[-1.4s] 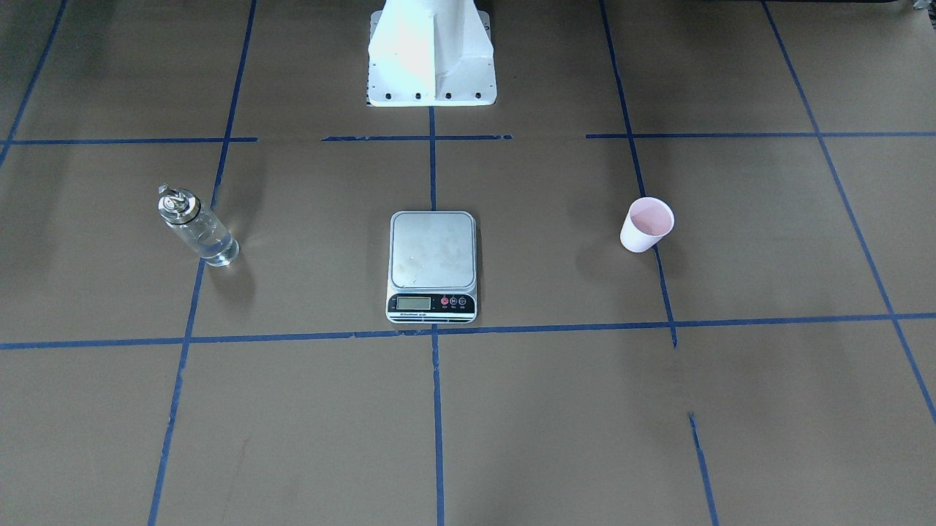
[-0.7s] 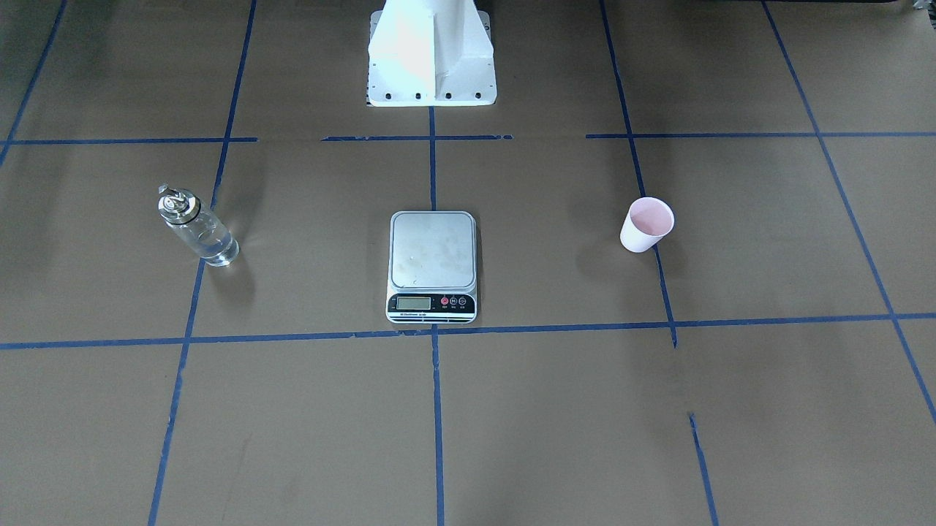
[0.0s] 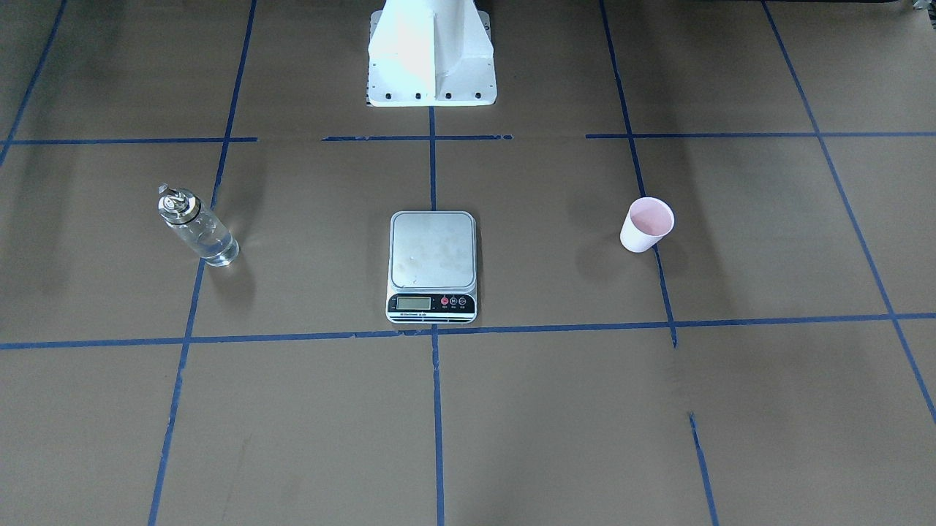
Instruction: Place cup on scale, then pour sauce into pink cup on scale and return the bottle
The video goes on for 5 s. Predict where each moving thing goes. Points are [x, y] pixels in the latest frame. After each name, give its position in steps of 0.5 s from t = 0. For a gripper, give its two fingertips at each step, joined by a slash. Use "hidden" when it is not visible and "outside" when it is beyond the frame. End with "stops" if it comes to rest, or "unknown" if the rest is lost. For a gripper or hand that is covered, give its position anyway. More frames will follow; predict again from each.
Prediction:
pink cup: [646, 225] [646, 225] [646, 225] [646, 225] [646, 225] [646, 225] [646, 225] [642, 216] [616, 212] [549, 218] [481, 223]
right gripper: outside outside outside [790, 216]/[854, 243] [747, 216]/[798, 234] [703, 216]/[743, 226] [660, 216]/[687, 218] [661, 208]/[675, 210] [639, 205]/[645, 207] [571, 212]/[577, 213] [504, 218]/[510, 219]

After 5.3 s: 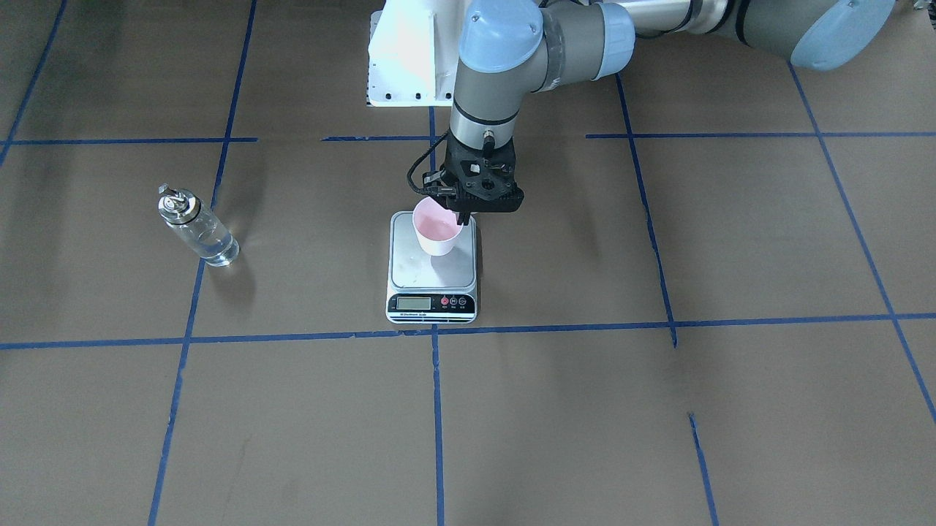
left gripper: outside outside outside outside outside outside [67, 134]/[132, 115] [101, 132]/[165, 118] [134, 132]/[197, 122] [147, 153]/[211, 146] [160, 174]/[225, 171]
right gripper: [459, 222]/[465, 224] [454, 225]/[463, 226] [448, 227]/[461, 228] [538, 222]/[571, 227] [649, 215]/[706, 227] [750, 209]/[831, 226] outside outside outside outside outside

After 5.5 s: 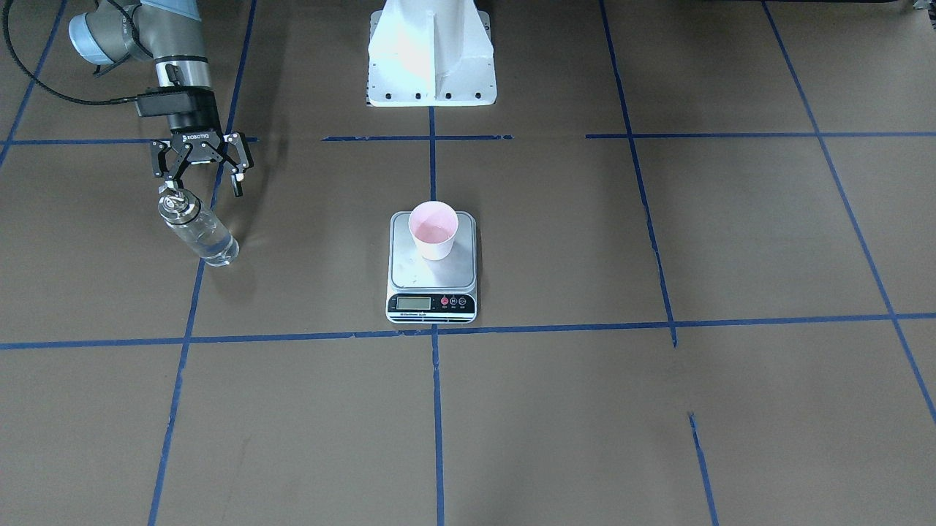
left gripper: [173, 194]/[238, 194] [167, 203]/[232, 202] [162, 213]/[226, 209] [159, 220]/[223, 216] [165, 225]/[231, 222] [169, 230]/[233, 227] [171, 236]/[227, 232] [172, 242]/[220, 238] [175, 238]/[224, 233] [178, 232]/[228, 228] [179, 228]/[233, 224]

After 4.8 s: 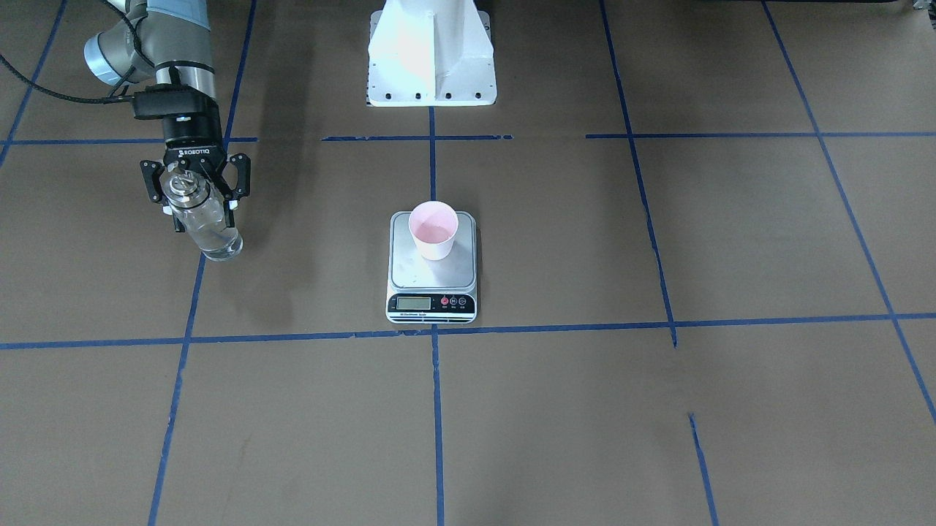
clear glass bottle with metal spout: [202, 213] [205, 212] [213, 218] [222, 225] [270, 234] [296, 228] [320, 221] [339, 216] [336, 225] [332, 235] [330, 239]
left gripper: [180, 229]/[231, 225] [179, 227]/[235, 224] [185, 231]/[242, 233] [193, 235]/[249, 242] [248, 237]/[295, 249] [278, 229]/[319, 243] [305, 220]/[340, 236] [327, 215]/[358, 231] [326, 225]/[355, 241] [325, 234]/[351, 251] [325, 239]/[348, 257]

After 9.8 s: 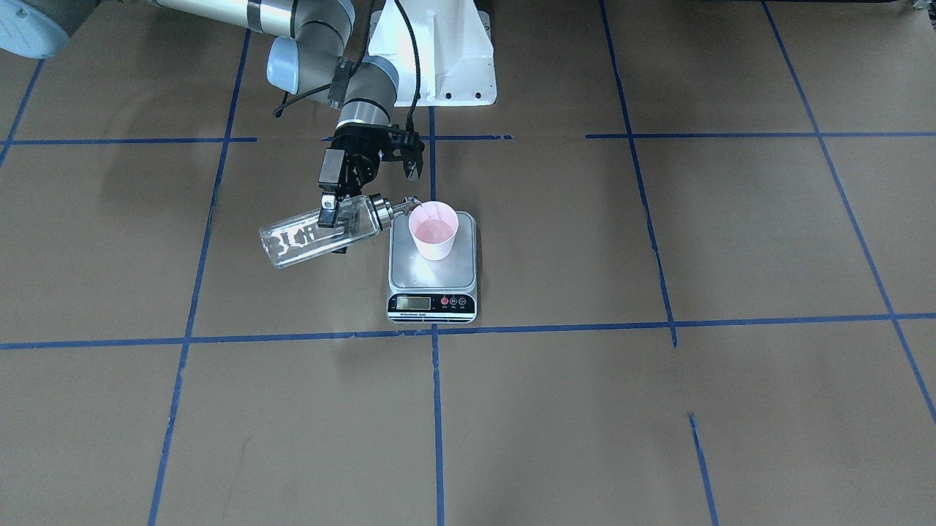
clear glass bottle with metal spout: [326, 232] [340, 219] [349, 208] [357, 197] [355, 190] [301, 200] [247, 211] [208, 217] [194, 221] stops
left gripper: [326, 226]/[342, 251] [331, 214]/[358, 237] [335, 210]/[370, 223] [339, 207]/[381, 210] [333, 206]/[381, 200] [279, 216]/[327, 211] [226, 225]/[273, 221] [187, 231]/[233, 227] [171, 234]/[218, 230] [169, 239]/[215, 236] [171, 241]/[217, 238]

